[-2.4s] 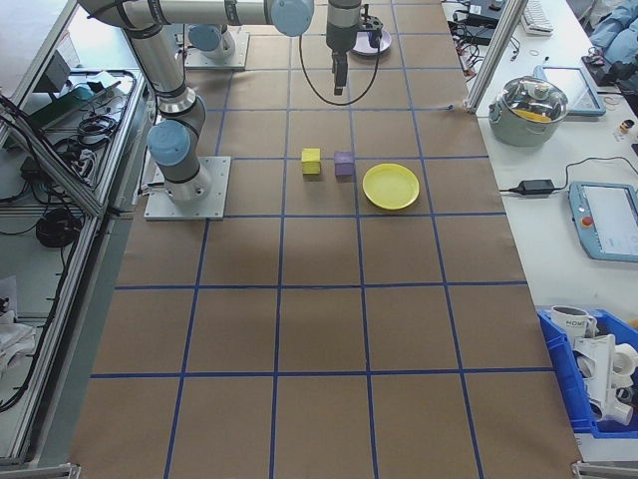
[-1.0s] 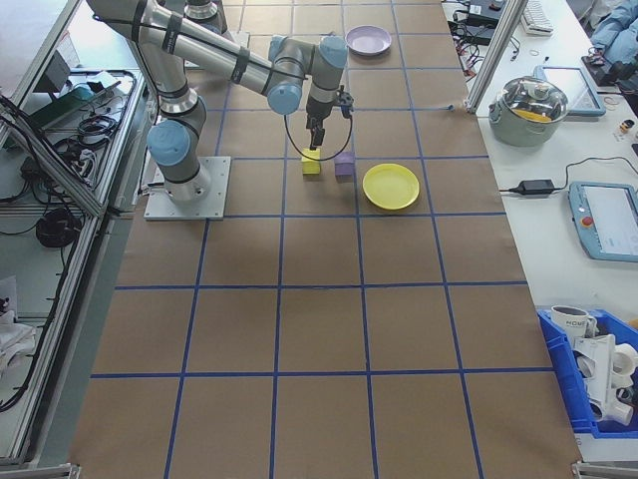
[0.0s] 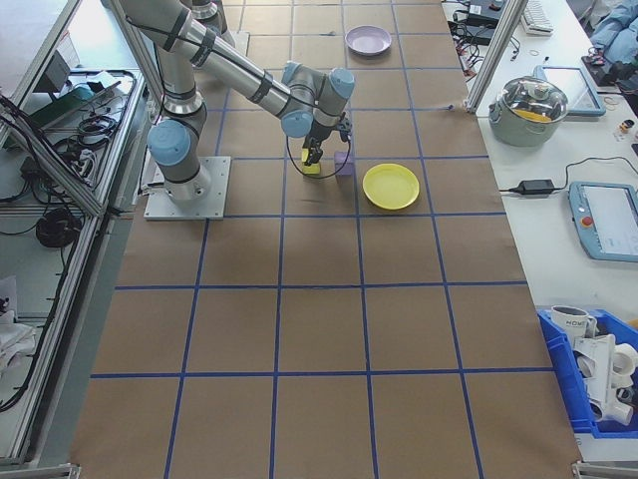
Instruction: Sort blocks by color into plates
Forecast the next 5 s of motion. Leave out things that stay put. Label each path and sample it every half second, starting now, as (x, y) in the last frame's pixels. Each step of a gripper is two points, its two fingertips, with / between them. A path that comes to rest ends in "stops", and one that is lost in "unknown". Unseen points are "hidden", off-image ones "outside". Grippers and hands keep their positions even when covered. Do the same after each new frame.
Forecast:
yellow block: (311, 162) (318, 159) (327, 156) (362, 167) (385, 176) (384, 182) (382, 187) stops
purple block: (344, 164) (344, 164) (344, 164) (344, 164) (344, 164) (344, 164) (344, 164) (344, 164) (344, 164) (343, 156) (336, 120)
robot's right gripper: (305, 154)/(306, 163) (311, 153)/(312, 162) (329, 141)/(331, 150) (362, 153)/(365, 167) (380, 160)/(387, 180) (368, 154)/(372, 173) (344, 151)/(346, 170) (344, 151)/(346, 170) (341, 159)/(341, 161) (342, 162)/(342, 162) (336, 116)/(336, 116)

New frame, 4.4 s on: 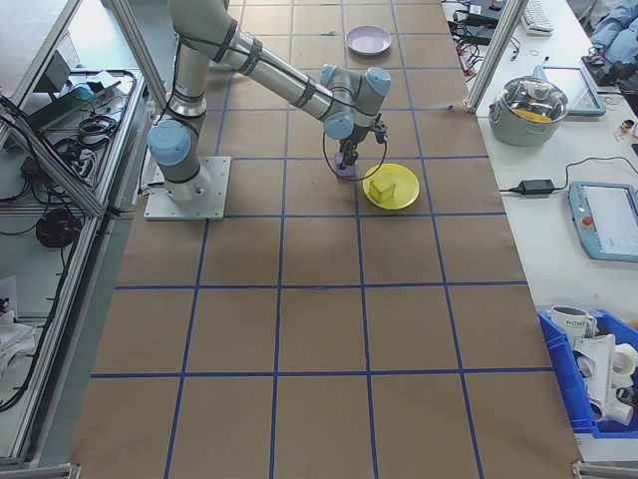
purple block: (344, 164) (338, 128) (331, 92) (326, 85) stops
robot's left gripper: outside outside outside outside outside (350, 7)/(346, 20) (337, 38)/(328, 49) (328, 56)/(318, 66) (328, 66)/(318, 76) (333, 76)/(323, 86) (326, 86)/(326, 86)
robot's right gripper: (341, 164)/(341, 164) (339, 127)/(339, 127) (328, 84)/(327, 88) (328, 67)/(322, 83) (337, 66)/(332, 82) (340, 70)/(335, 87) (317, 92)/(315, 110) (312, 104)/(311, 122) (326, 100)/(326, 118) (321, 80)/(319, 99) (315, 77)/(311, 96)

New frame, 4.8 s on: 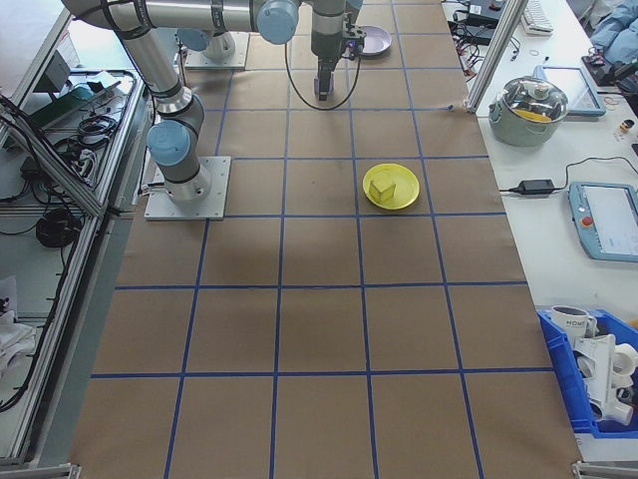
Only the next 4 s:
purple block: (324, 85) (324, 85) (329, 73) (347, 33) (355, 30) (363, 28) (367, 30) (370, 34) (372, 38)
robot's left gripper: (329, 83)/(325, 87) (326, 85)/(326, 85) (324, 67)/(324, 67) (351, 30)/(351, 30) (364, 20)/(364, 20) (368, 26)/(368, 26) (372, 20)/(372, 32) (370, 16)/(371, 28) outside/(357, 8)

